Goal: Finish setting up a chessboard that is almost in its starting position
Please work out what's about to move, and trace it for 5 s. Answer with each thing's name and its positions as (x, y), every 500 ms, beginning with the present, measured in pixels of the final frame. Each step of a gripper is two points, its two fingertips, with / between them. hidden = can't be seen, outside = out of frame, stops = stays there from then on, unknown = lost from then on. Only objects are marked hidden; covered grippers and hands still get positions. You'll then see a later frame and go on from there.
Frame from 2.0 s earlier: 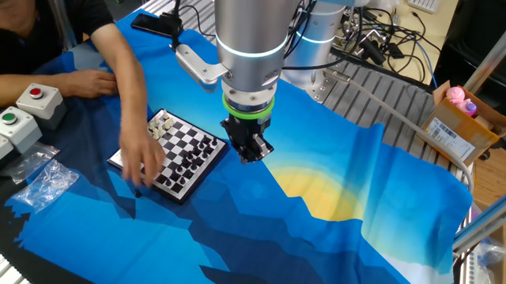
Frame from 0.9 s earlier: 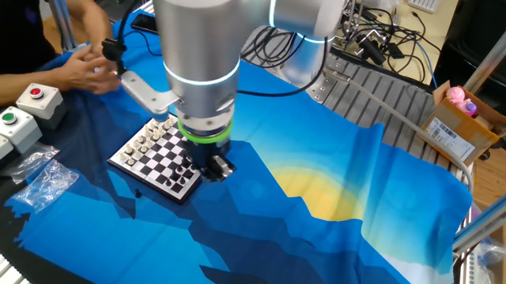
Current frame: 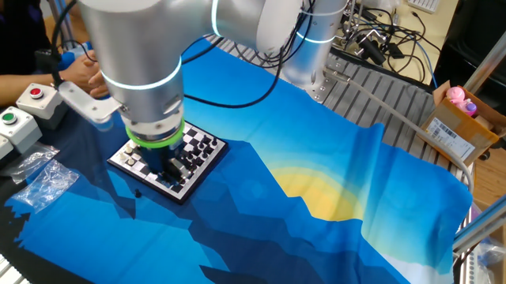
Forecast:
gripper: (169, 184)/(169, 184) (151, 188)/(151, 188) (146, 178)/(146, 178) (145, 171)/(145, 171) (146, 174)/(146, 174) (145, 174)/(145, 174) (146, 174)/(146, 174) (146, 174)/(146, 174) (139, 191)/(132, 187) (136, 194)/(129, 190) (140, 193)/(134, 190)

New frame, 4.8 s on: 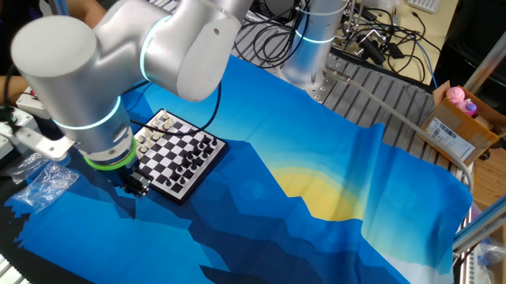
small black chess piece: (138, 193) (138, 193) (136, 191) (150, 188) (167, 184) (174, 184) (175, 185) (176, 185) (176, 185) (176, 185) hidden
gripper: (138, 195)/(131, 191) (141, 192)/(135, 189) (138, 190)/(137, 189) (147, 188)/(146, 188) (167, 182)/(167, 182) (175, 183)/(175, 183) (175, 185)/(175, 184) (176, 185)/(176, 184) (177, 185)/(176, 184) stops

